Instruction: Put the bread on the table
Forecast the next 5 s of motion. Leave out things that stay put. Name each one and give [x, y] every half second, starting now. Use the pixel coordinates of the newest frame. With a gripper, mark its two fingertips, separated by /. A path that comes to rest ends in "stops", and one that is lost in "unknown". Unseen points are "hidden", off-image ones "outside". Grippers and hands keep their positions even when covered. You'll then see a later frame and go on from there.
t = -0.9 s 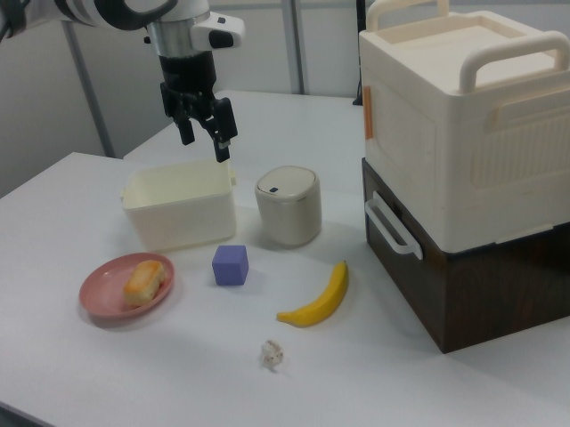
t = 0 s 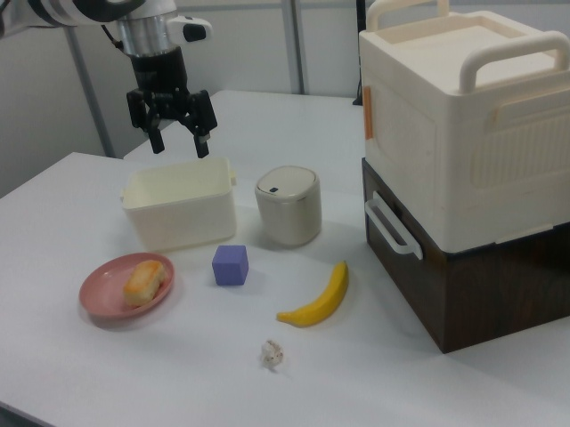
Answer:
golden bread roll: [144, 283] [144, 283] [144, 283] [144, 283] [144, 283] [144, 283] [144, 283] [144, 283] [144, 283] [152, 274] [163, 258]
gripper: [203, 156]/[162, 153] [202, 157]/[164, 153] [202, 158]/[165, 153] [206, 154]/[169, 149] [209, 151]/[174, 145] [168, 204]/[132, 206] [172, 245]/[136, 251] [158, 273]/[123, 282] [160, 279]/[127, 287] [158, 296]/[140, 301] [153, 281]/[149, 283]

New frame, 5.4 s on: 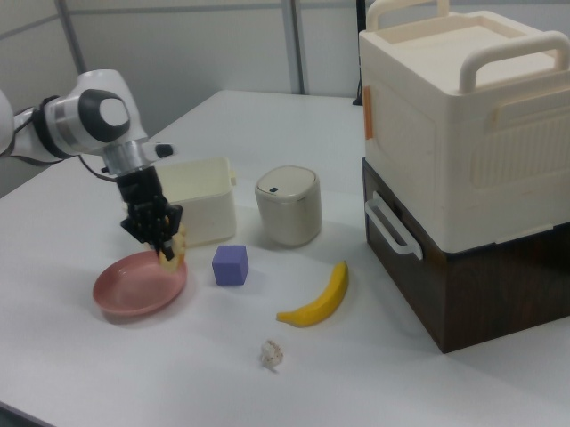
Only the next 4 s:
golden bread roll: [172, 247] [193, 279] [215, 310] [227, 321] [232, 320] stops
gripper: [169, 260]/[164, 261] [194, 290]/[191, 290] [212, 318]/[209, 319] [234, 316]/[201, 319] [249, 226]/[214, 220] [247, 145]/[212, 131] [193, 138]/[155, 126] [191, 143]/[153, 131] [205, 150]/[167, 137]

